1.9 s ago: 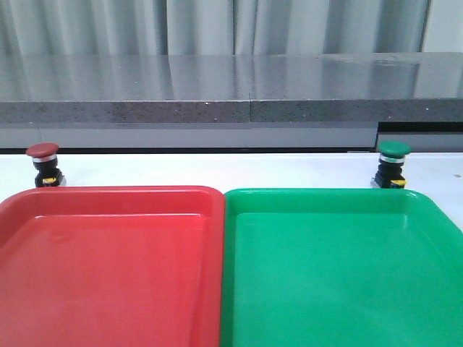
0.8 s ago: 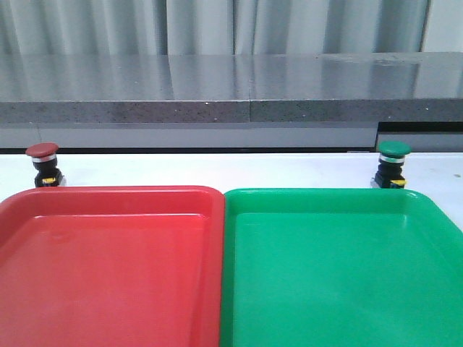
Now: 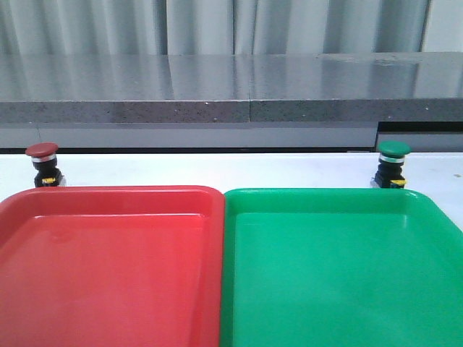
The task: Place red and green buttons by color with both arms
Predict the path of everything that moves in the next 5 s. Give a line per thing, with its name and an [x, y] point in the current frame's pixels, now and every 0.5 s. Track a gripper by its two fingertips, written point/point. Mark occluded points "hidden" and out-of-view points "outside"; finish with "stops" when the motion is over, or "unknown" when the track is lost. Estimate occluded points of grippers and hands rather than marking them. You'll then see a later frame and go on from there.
red push button: [46, 166] [46, 166] [46, 166] [46, 166] [43, 167] [41, 161] [21, 101] [11, 129] [6, 210] [4, 248] [2, 251]
left gripper: outside [0, 107]/[15, 100] [2, 127]/[33, 120] [7, 157]/[61, 149] [19, 164]/[56, 159] [19, 155]/[53, 149] [4, 91]/[32, 85] [0, 116]/[20, 110] [0, 199]/[19, 192] outside outside

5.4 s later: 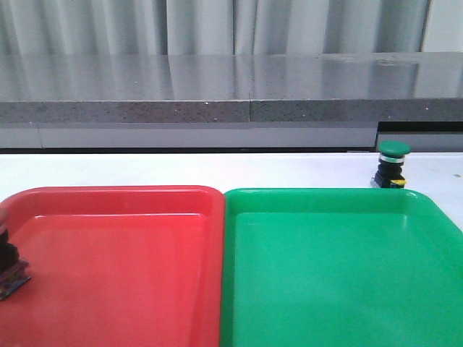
right gripper: outside outside outside outside outside outside outside outside outside [412, 97]/[462, 98] [366, 154]/[424, 150]

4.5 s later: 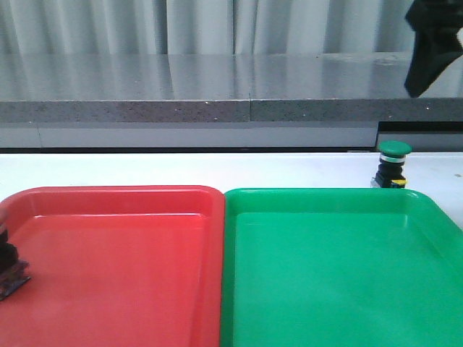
green push button: [391, 168] [391, 168] [390, 166] [400, 157] [408, 167] [406, 239] [400, 247] stops
right gripper: [412, 97]/[462, 98] [366, 154]/[424, 150] [372, 161]/[404, 159] [379, 146]/[420, 149] [385, 151]/[433, 157] [379, 219]/[440, 224] [387, 180]/[457, 187] outside outside outside outside

